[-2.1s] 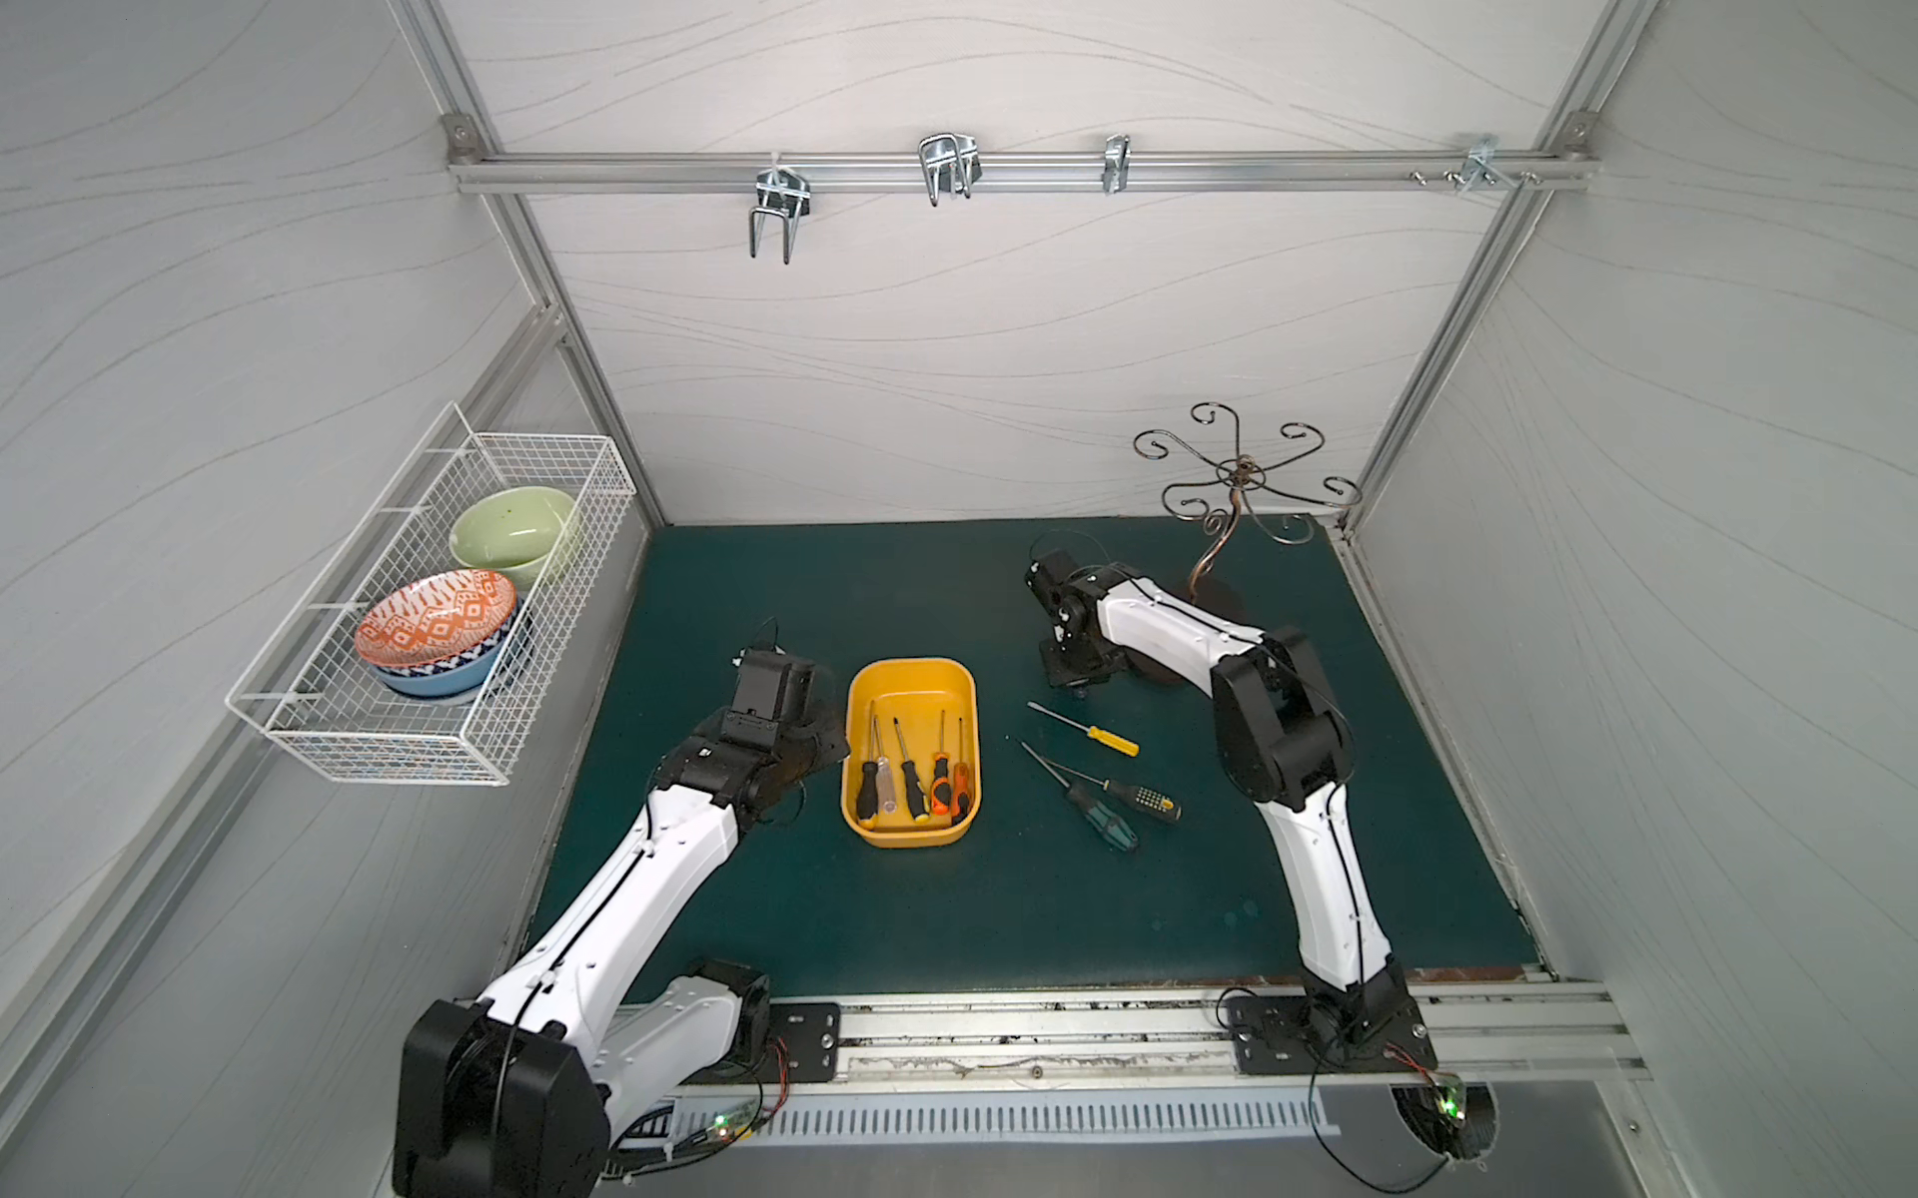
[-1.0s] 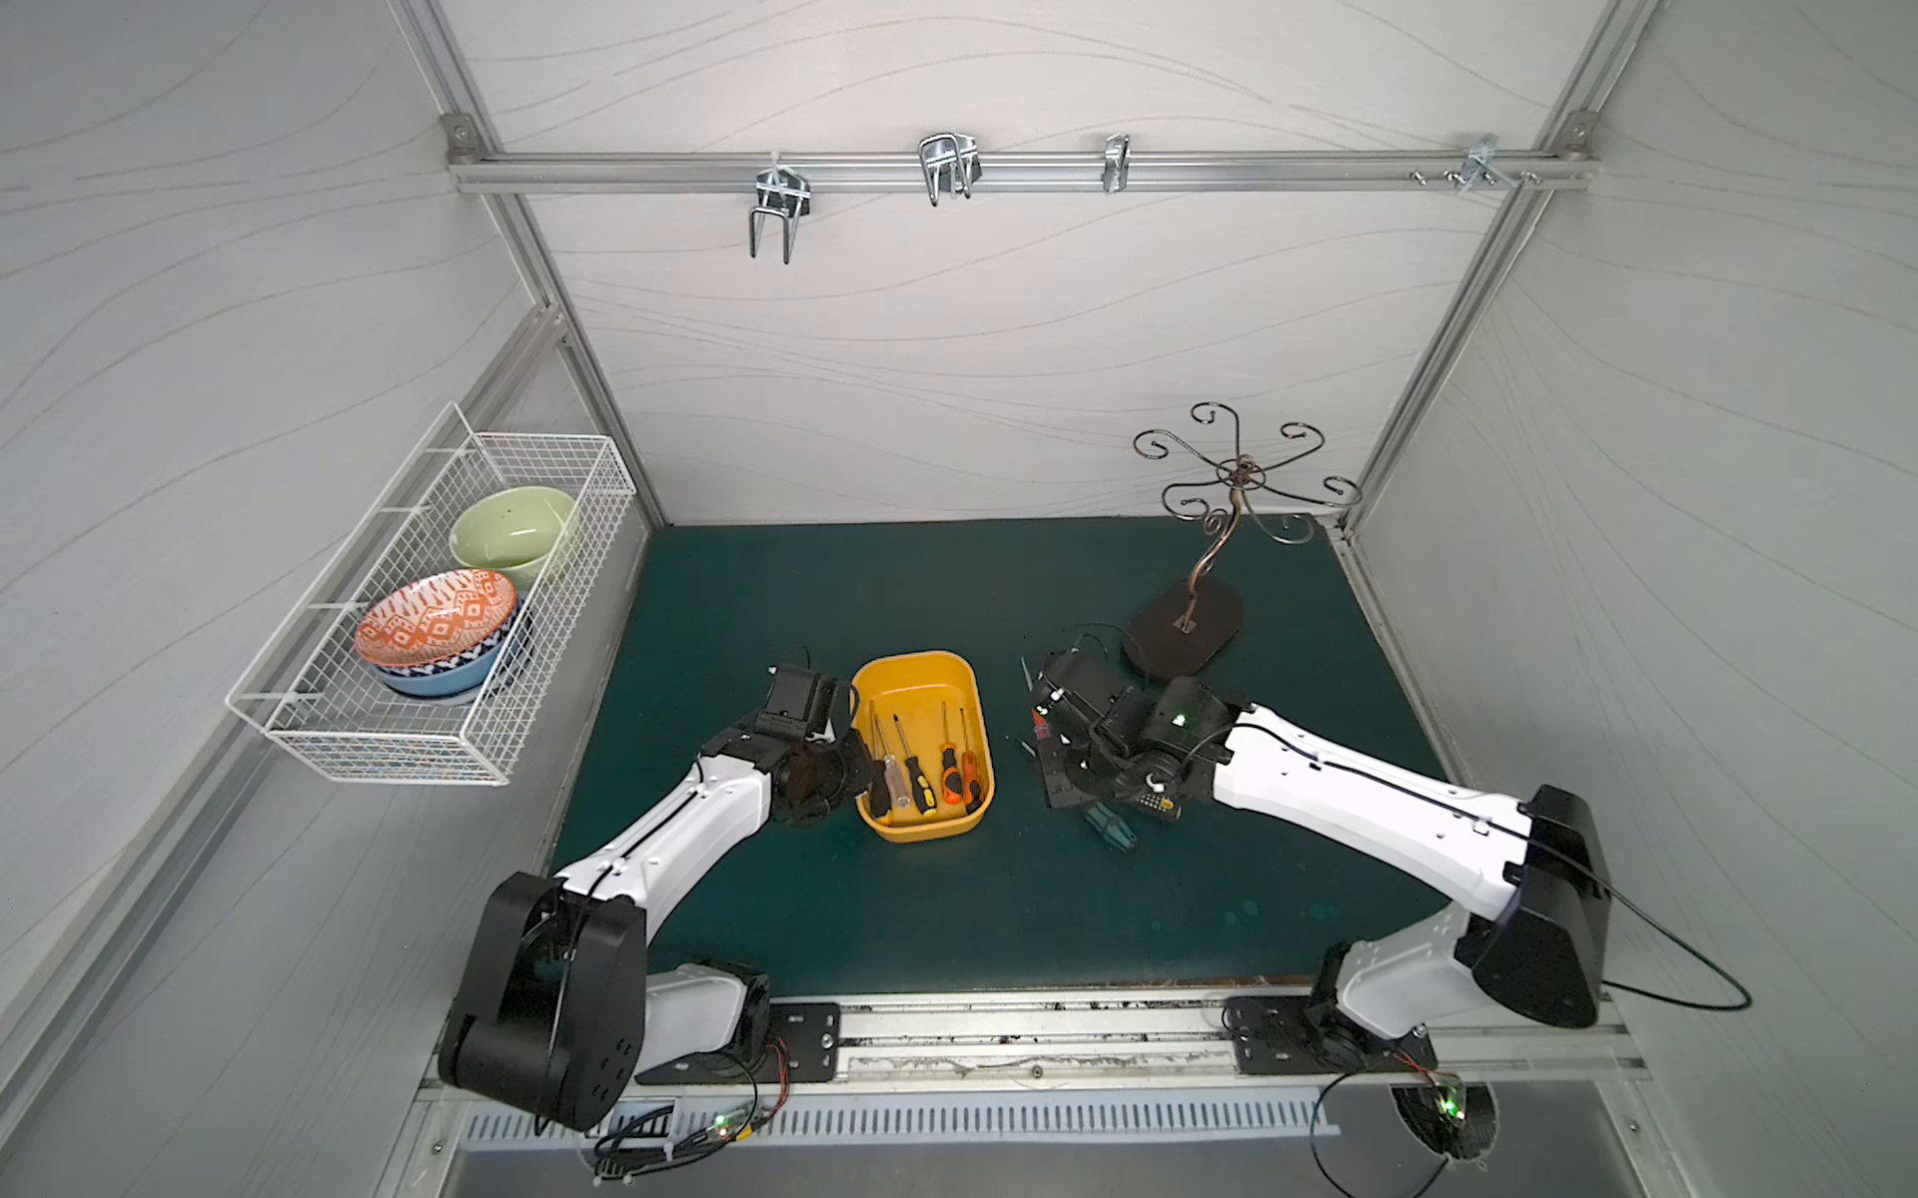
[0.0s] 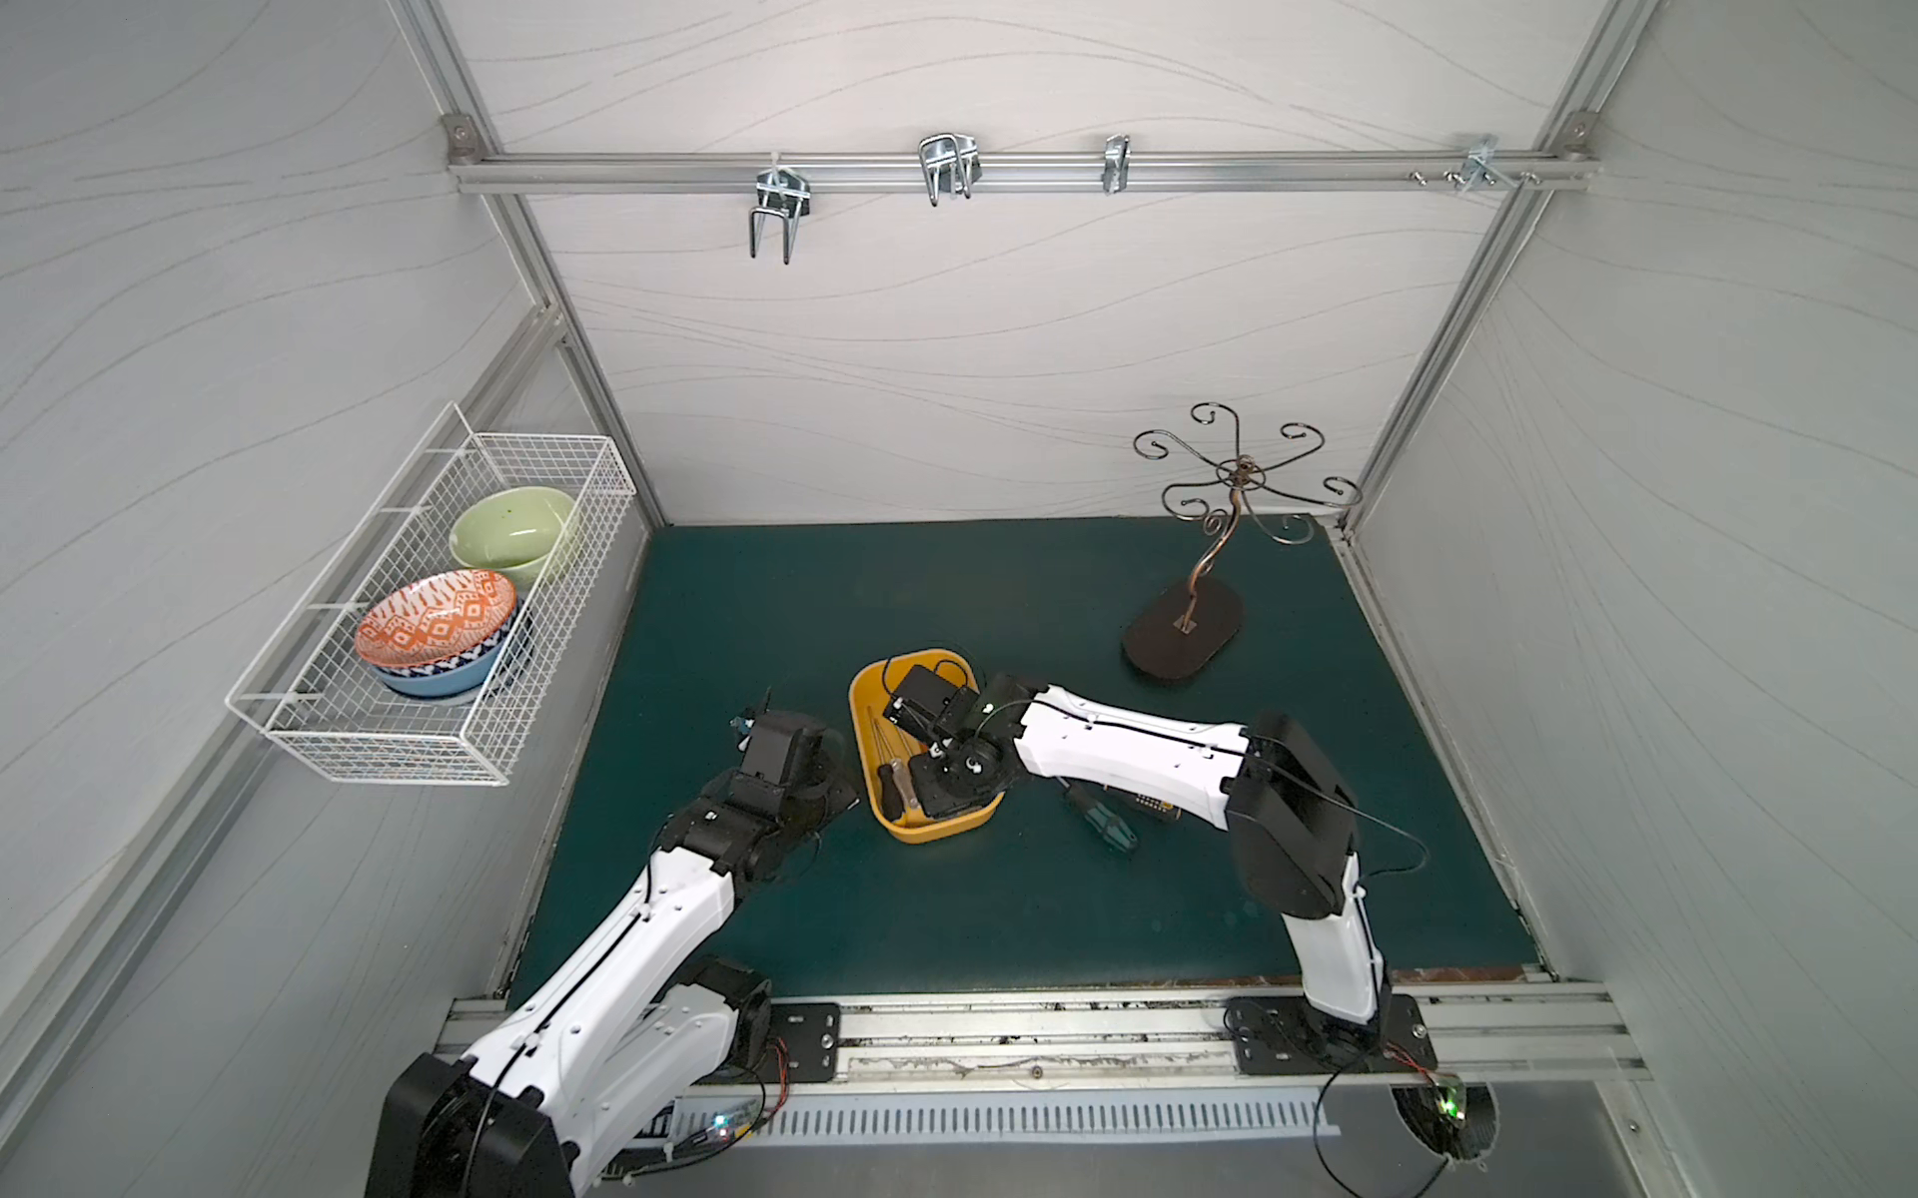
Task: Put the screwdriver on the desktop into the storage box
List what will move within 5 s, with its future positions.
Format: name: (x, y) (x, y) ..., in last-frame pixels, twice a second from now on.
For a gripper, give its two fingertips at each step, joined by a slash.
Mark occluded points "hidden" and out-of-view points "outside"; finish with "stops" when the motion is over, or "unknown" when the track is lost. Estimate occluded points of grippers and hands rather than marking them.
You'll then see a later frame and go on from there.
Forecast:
green-handled screwdriver: (1091, 809) (1091, 809) (1091, 809) (1091, 809) (1085, 814) (1078, 820) (1044, 805) (944, 789) (908, 782) stops
right gripper: (914, 785)/(941, 815) (914, 764)/(938, 791) (1046, 737)/(1067, 761) (1080, 806)/(1108, 822) (1076, 824)/(1104, 813) (1069, 833)/(1093, 824) (1036, 820)/(1060, 812) (936, 801)/(961, 796) (896, 789)/(923, 785) (893, 779)/(930, 780) (950, 763)/(980, 770)

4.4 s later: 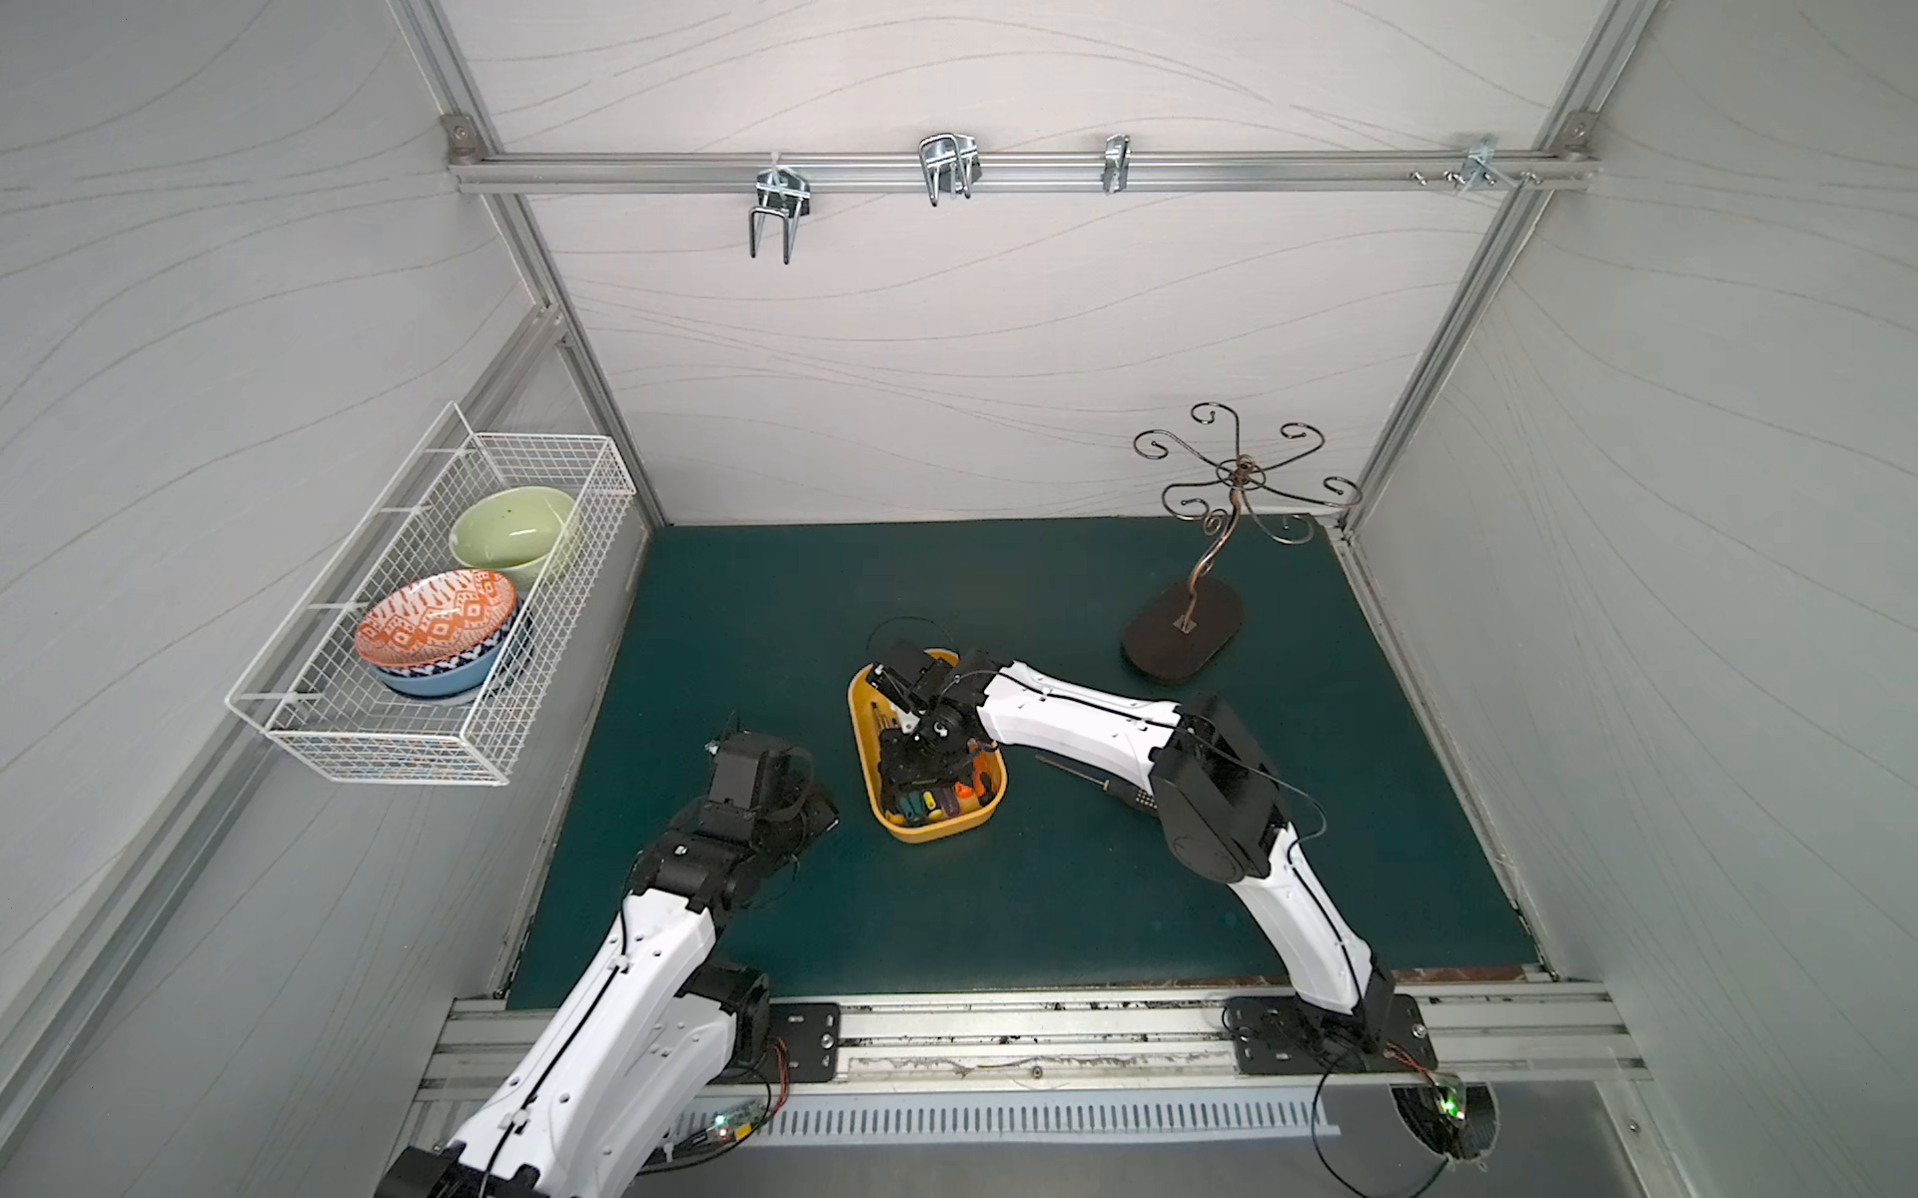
black screwdriver with yellow markings: (1127, 791) (1127, 791) (1127, 791) (1125, 792) (1115, 800) (1108, 806) (1103, 806) (1022, 788) (935, 767) stops
left gripper: (839, 821)/(827, 800) (854, 803)/(842, 782) stops
right gripper: (887, 785)/(926, 785) (917, 755)/(947, 764) (1080, 794)/(1110, 797) (1119, 805)/(1143, 793) (1109, 816)/(1133, 804) (1102, 824)/(1126, 812) (1097, 827)/(1121, 815) (1019, 815)/(1043, 806) (932, 791)/(953, 782) (914, 782)/(947, 779) (1055, 722)/(1085, 728)

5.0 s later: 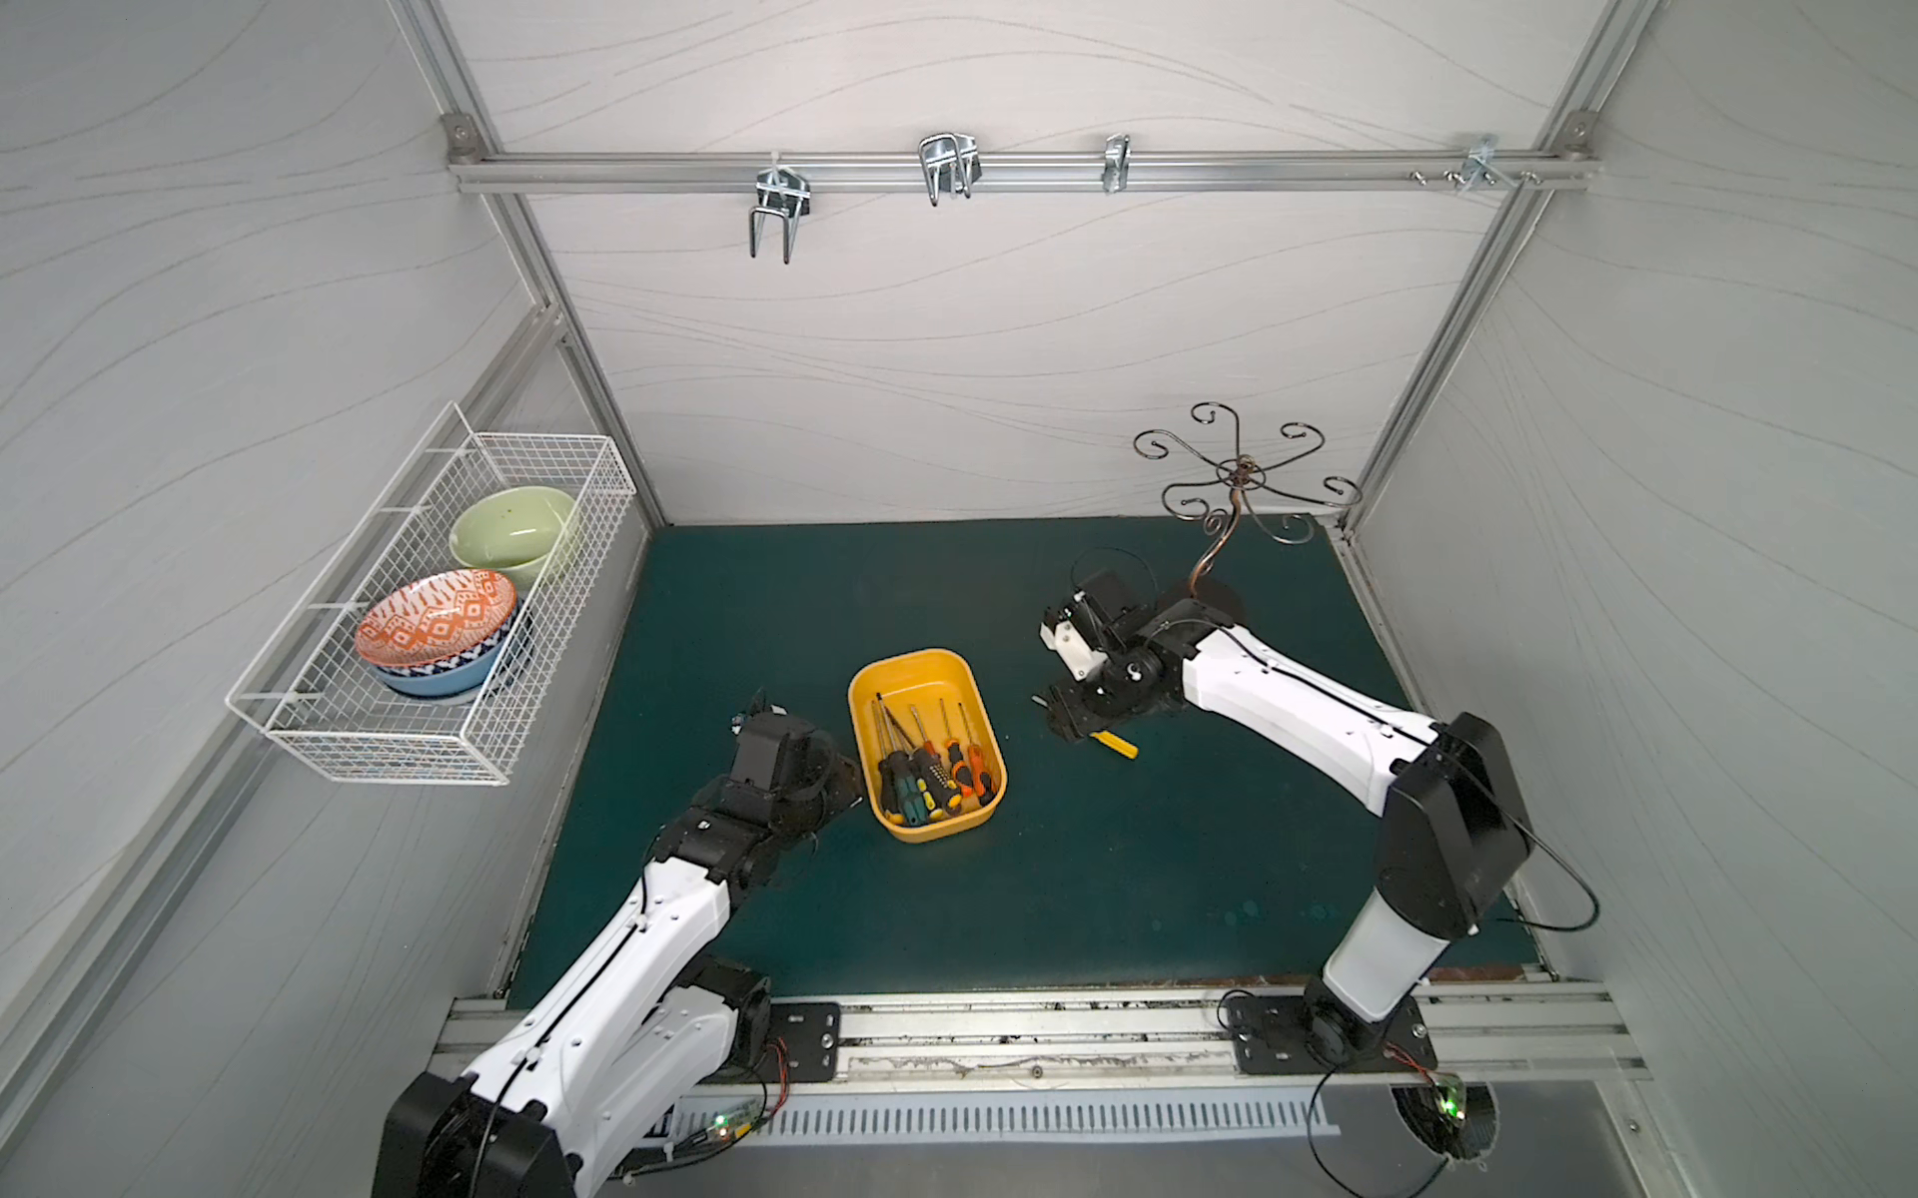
yellow storage box: (926, 746) (926, 746) (926, 746) (926, 746) (926, 746) (935, 746) (956, 746) stops
black screwdriver with yellow markings: (923, 764) (923, 764) (923, 764) (923, 764) (923, 764) (931, 764) (950, 764) stops
small yellow-handled screwdriver: (1094, 731) (1094, 731) (1094, 731) (1093, 734) (1085, 737) (1089, 745) (1100, 743) (1000, 758) (923, 770) stops
left gripper: (863, 797)/(851, 776) (863, 797)/(851, 776) (860, 797)/(848, 776) (863, 796)/(851, 775) (886, 791)/(871, 770) (896, 786)/(882, 765) (917, 782)/(905, 761) (880, 772)/(865, 751) (839, 791)/(821, 773) (830, 773)/(806, 758) (809, 728)/(779, 719)
right gripper: (1055, 722)/(1085, 728) (1089, 745)/(1115, 736) (1097, 743)/(1117, 732) (1096, 747)/(1114, 738) (1085, 754)/(1104, 745) (1090, 769)/(1108, 761) (1097, 767)/(1112, 761) (992, 772)/(1012, 768) (920, 779)/(941, 779) (1052, 689)/(1070, 722) (1274, 713)/(1298, 734)

